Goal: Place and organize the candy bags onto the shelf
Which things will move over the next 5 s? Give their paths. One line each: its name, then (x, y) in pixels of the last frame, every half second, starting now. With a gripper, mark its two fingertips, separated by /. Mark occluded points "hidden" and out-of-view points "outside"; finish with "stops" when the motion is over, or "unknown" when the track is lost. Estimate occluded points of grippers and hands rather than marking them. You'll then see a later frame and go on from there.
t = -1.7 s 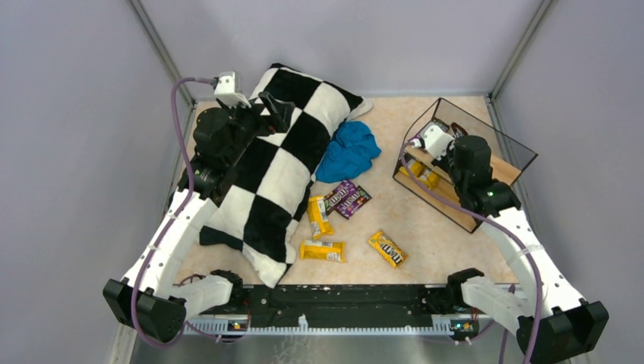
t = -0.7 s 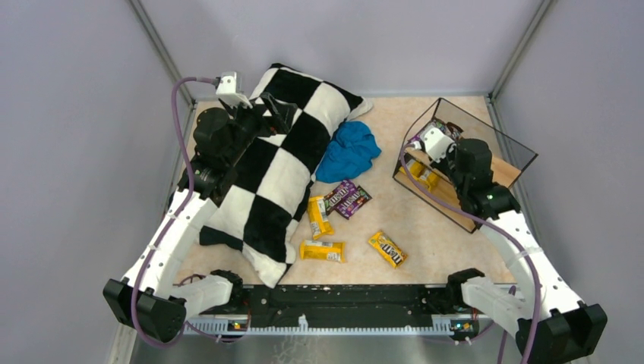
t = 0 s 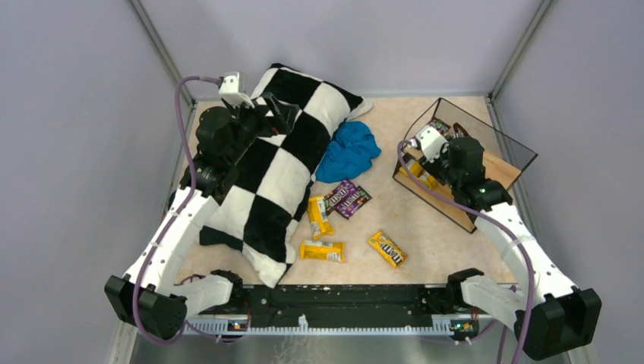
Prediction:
purple candy bag: (353, 202) (353, 202) hidden hidden (353, 202) (357, 200) hidden hidden hidden (475, 160) (475, 160)
robot's left gripper: (270, 106)/(297, 106) (270, 106)/(297, 106) (263, 106)/(292, 104) (255, 107)/(285, 104) (249, 107)/(278, 102) (251, 107)/(279, 102) (253, 107)/(281, 103) (255, 107)/(282, 103) (257, 108)/(284, 104) (260, 110)/(287, 106) (270, 111)/(297, 109)
robot's right gripper: (439, 165)/(452, 153) (434, 169)/(466, 149) (351, 190)/(379, 169) (326, 228)/(345, 207) (335, 218)/(345, 205) (341, 212)/(346, 206) (354, 206)/(354, 206) (386, 173)/(387, 172) (466, 155)/(467, 155) (476, 158)/(477, 158) (469, 172)/(469, 171)

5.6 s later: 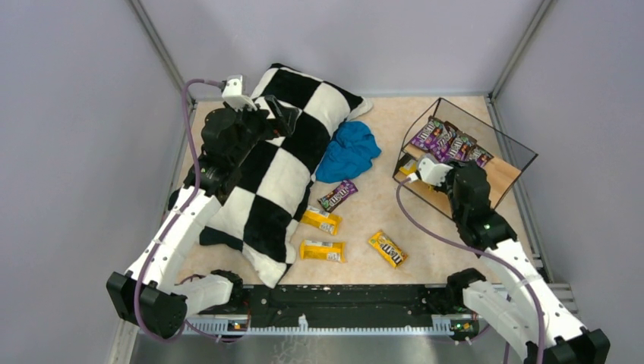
purple candy bag: (338, 195) (338, 195) (338, 195) (338, 195) (338, 195) (338, 195) hidden hidden hidden hidden (339, 213)
robot's right gripper: (465, 170)/(472, 161) (448, 179)/(473, 162) (423, 173)/(456, 155) (373, 182)/(401, 168) (334, 189)/(360, 182) (313, 194)/(328, 184) (317, 206)/(322, 202) (323, 204)/(323, 203) (328, 202)/(329, 202) (325, 223)/(325, 222) (329, 230)/(339, 217)

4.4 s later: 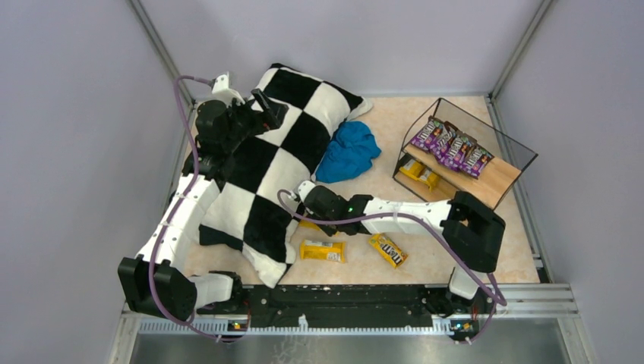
purple candy bag: hidden (339, 213) (339, 213) (340, 212) (340, 212) hidden (488, 156) (485, 166) (489, 170) stops
robot's right gripper: (324, 223)/(325, 222) (330, 229)/(338, 217) (326, 226)/(335, 214) (331, 221)/(333, 217) (348, 207)/(348, 206) (405, 166)/(405, 165) (488, 148)/(489, 148) (490, 164)/(490, 164) (490, 166)/(491, 165) (487, 173)/(495, 169) (481, 180)/(503, 168)

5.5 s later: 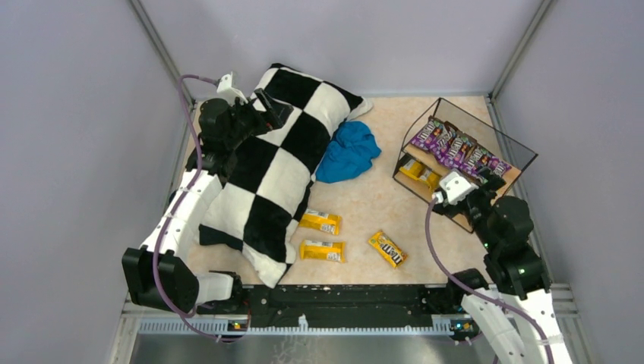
robot's right gripper: (443, 185)/(474, 162) (394, 174)/(421, 153) (352, 224)/(378, 210) (377, 259)/(404, 248) (394, 258)/(423, 252) (392, 238)/(422, 234) (369, 263)/(387, 239) (381, 257)/(388, 239) (383, 250)/(384, 246) (386, 232)/(387, 231) (398, 204)/(399, 203)

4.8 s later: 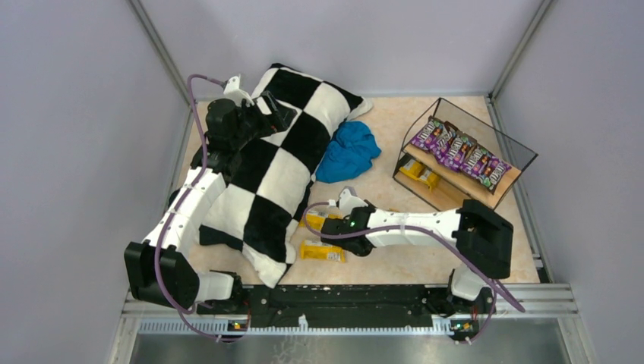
robot's right gripper: (392, 215)/(393, 215) (428, 199)/(429, 198) (444, 193)/(445, 192) (439, 195)/(439, 194) (439, 193)/(439, 192) (440, 189)/(440, 189) (425, 199)/(436, 185) (359, 217)/(376, 195) (332, 242)/(357, 240) (332, 245)/(346, 250) (326, 247)/(333, 250)

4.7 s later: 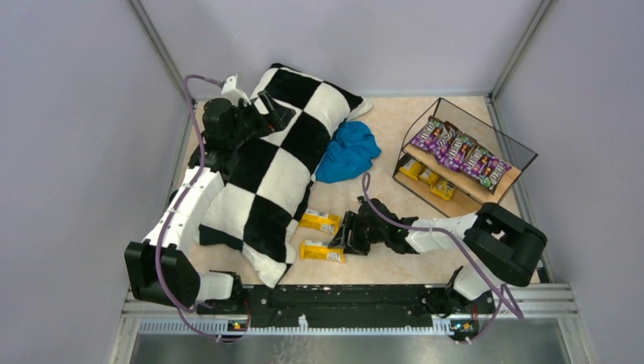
yellow candy bag: (323, 251) (320, 251) (333, 231) (391, 208) (465, 206) (464, 203) (462, 202) (460, 203) (461, 203) (459, 198) (459, 196)
robot's right gripper: (329, 246)/(340, 251) (330, 249)/(332, 249) (345, 234)/(346, 234) (389, 198)/(389, 198) (463, 203)/(464, 203) (461, 196)/(461, 195) (456, 192)/(457, 192) (457, 196)/(458, 196) (447, 210)/(447, 210) (445, 206)/(445, 206) (453, 201)/(453, 200)

